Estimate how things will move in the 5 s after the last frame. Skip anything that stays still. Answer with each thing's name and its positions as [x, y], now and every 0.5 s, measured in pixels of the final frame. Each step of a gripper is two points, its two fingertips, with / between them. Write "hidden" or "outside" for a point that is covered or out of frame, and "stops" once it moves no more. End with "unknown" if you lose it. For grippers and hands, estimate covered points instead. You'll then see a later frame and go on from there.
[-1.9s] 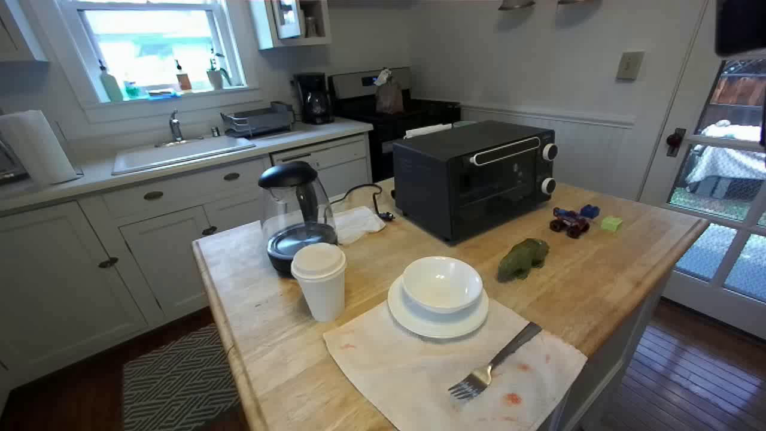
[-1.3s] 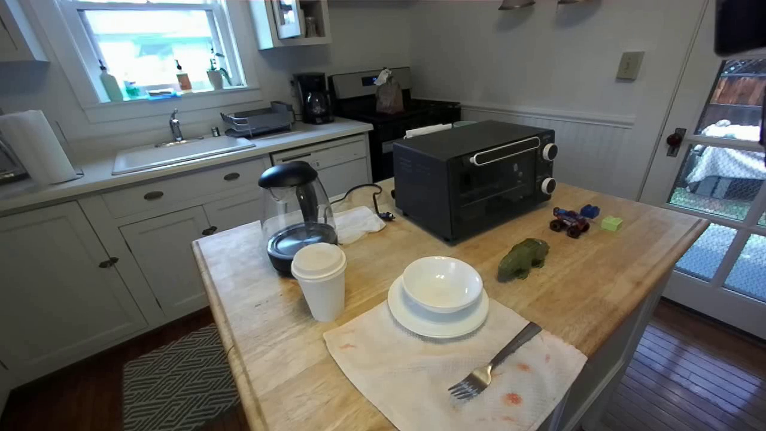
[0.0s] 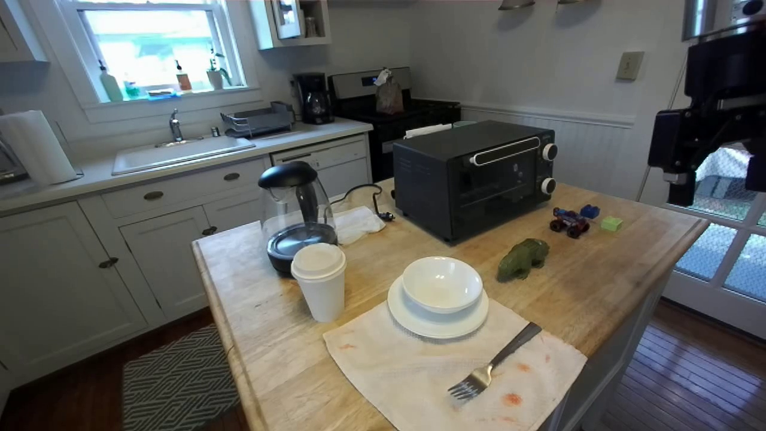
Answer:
gripper: [755, 189]/[683, 203] [754, 190]/[681, 203] [723, 198]/[646, 203] [687, 203]/[621, 200] [669, 204]/[612, 197] [664, 207]/[609, 200] [665, 208]/[610, 200] [660, 213]/[609, 203] [649, 209]/[602, 199] [645, 213]/[600, 205] [639, 217]/[595, 208]

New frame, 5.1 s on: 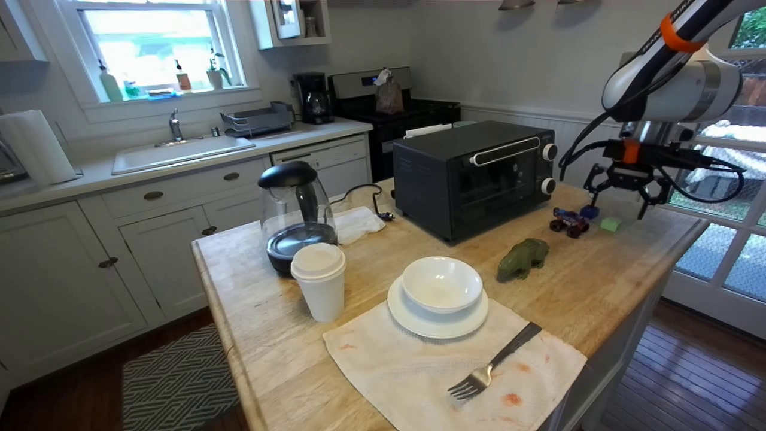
light green block: [612, 224] [612, 224] [612, 224] [612, 224] [605, 222] [600, 215] [597, 202] [598, 204] [598, 205] [590, 208] [576, 216]
gripper: [638, 218]/[595, 209] [634, 224]/[592, 213] [633, 226]/[591, 214] [627, 227]/[592, 216] [615, 226]/[599, 221] [607, 217]/[592, 212] [606, 206]/[590, 200] [609, 209]/[592, 203] [609, 209]/[592, 203] [600, 211]/[583, 205] [585, 220]/[567, 214]

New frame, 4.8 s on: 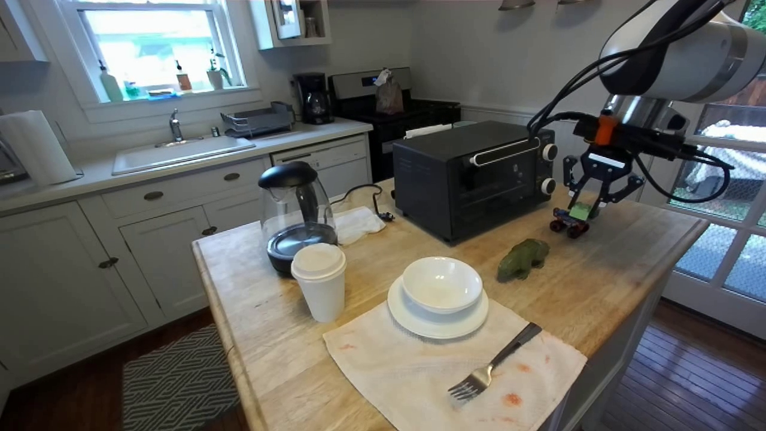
light green block: [580, 212] [569, 221] [556, 225] [545, 225] [544, 226] [541, 230] [535, 233] [530, 235] stops
gripper: [590, 216]/[573, 209] [578, 226]/[561, 218] [567, 232]/[550, 224] [553, 231]/[537, 222] [553, 231]/[537, 222] [551, 235]/[535, 226] [545, 240]/[529, 231] [538, 239]/[522, 231] stops

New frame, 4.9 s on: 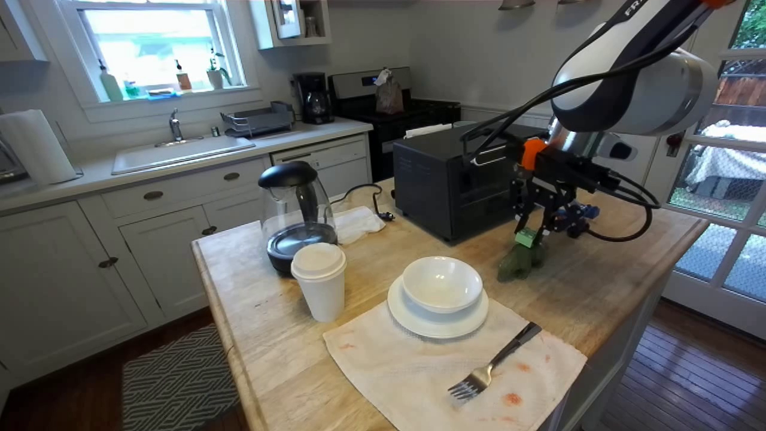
gripper: [535, 242]/[520, 234] [536, 243]/[521, 235] [537, 244]/[521, 236] [539, 245]/[523, 237] [540, 246]/[524, 238] [546, 249]/[520, 237] [556, 250]/[514, 230] [554, 249]/[514, 229] [541, 248]/[521, 238] stops

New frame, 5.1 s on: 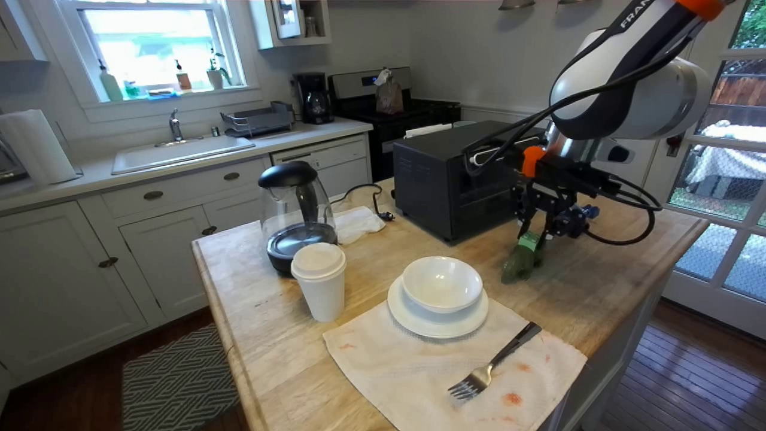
gripper: [539, 247]/[523, 239] [539, 247]/[523, 239] [551, 257]/[519, 242] [555, 254]/[513, 234] [559, 230]/[517, 212] [568, 217]/[525, 200] [579, 217]/[537, 202] [602, 215]/[561, 200] [615, 207]/[573, 195] stops

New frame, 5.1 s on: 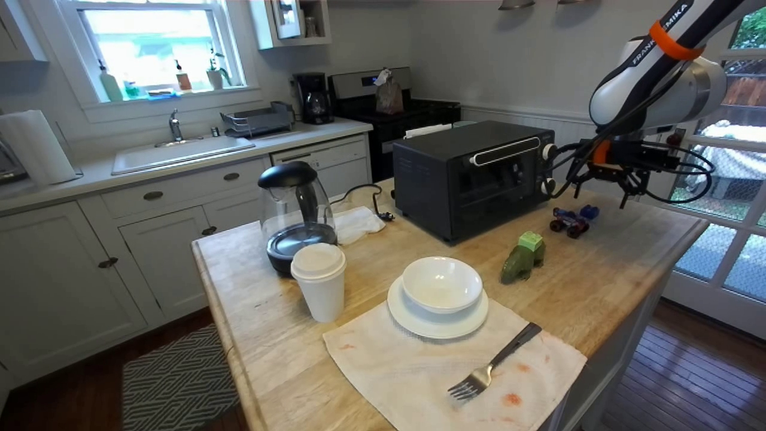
gripper: [620, 206]/[578, 197] [620, 209]/[579, 202] [623, 208]/[582, 204] [617, 212]/[576, 206] [607, 216]/[576, 211] [597, 217]/[582, 214] [594, 213]/[580, 210] [596, 204]/[581, 201] [601, 211]/[583, 207] [604, 211]/[586, 208] [594, 208]/[577, 205]

